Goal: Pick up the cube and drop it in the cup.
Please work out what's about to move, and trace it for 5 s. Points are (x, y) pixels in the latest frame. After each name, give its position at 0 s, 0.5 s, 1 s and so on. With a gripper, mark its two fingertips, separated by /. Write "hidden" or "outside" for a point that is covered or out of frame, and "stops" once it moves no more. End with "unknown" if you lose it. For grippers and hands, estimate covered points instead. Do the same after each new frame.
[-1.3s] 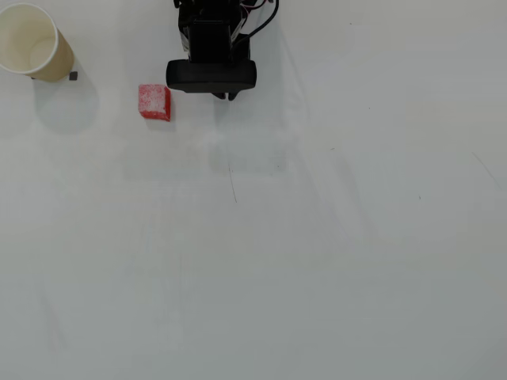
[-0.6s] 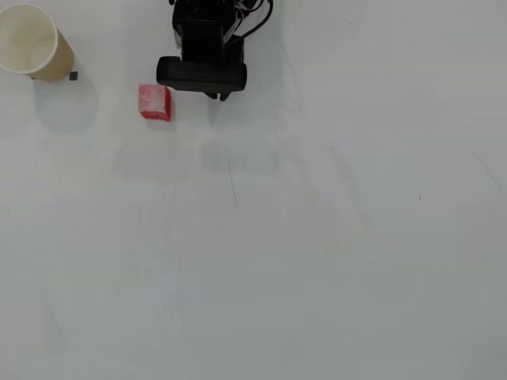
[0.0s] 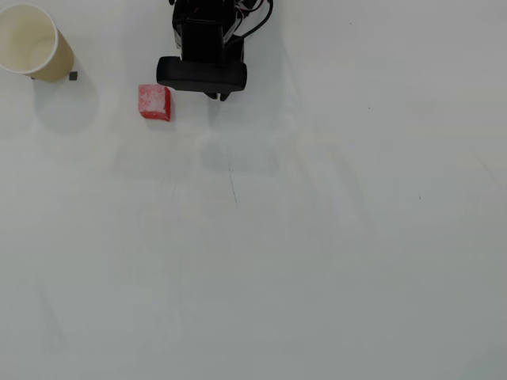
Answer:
gripper: (220, 100)/(220, 100) (219, 116)/(219, 116) (216, 140)/(216, 140) (206, 147)/(206, 147) (165, 140)/(165, 140) (170, 120)/(170, 120) (165, 119)/(165, 119) (160, 117)/(160, 117) (152, 117)/(125, 102) (164, 118)/(112, 95) (178, 106)/(127, 86)

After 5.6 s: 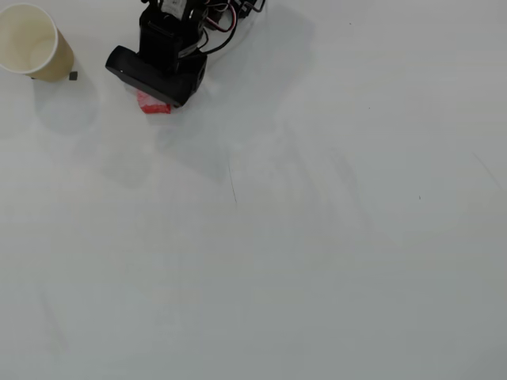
red cube: (155, 97) (155, 97) (156, 97) (158, 99) (159, 99) (160, 110) (172, 120) (196, 127) (181, 129) (119, 114) (62, 89)
gripper: (173, 107)/(122, 84) (170, 108)/(120, 85) (170, 109)/(127, 90) (169, 108)/(144, 97) (170, 105)/(149, 95) (166, 113)/(144, 103) (178, 139)/(153, 133) (210, 146)/(184, 145) (195, 155)/(168, 152) (122, 139)/(98, 125) (60, 117)/(37, 97)

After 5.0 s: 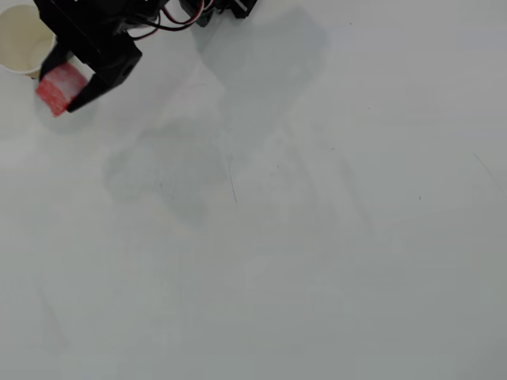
red cube: (62, 89) (29, 58) (6, 46) (6, 40) (7, 34) (7, 29) (8, 30) (15, 39) (27, 47) (39, 50) (39, 50)
gripper: (60, 117)/(37, 97) (21, 86)/(1, 61) outside (10, 65)/outside (8, 61)/outside (1, 48)/outside (2, 48)/outside (10, 63)/outside (7, 59)/outside (6, 58)/outside (6, 55)/outside

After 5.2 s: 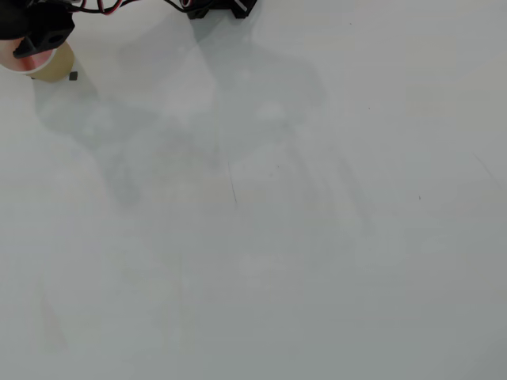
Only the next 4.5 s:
gripper: (4, 55)/outside (5, 58)/outside (2, 70)/(1, 69) (47, 125)/(47, 125) (171, 168)/(170, 168) (244, 153)/(244, 153) (253, 134)/(253, 134) (252, 112)/(252, 112) (245, 101)/(245, 101) (242, 101)/(242, 101)

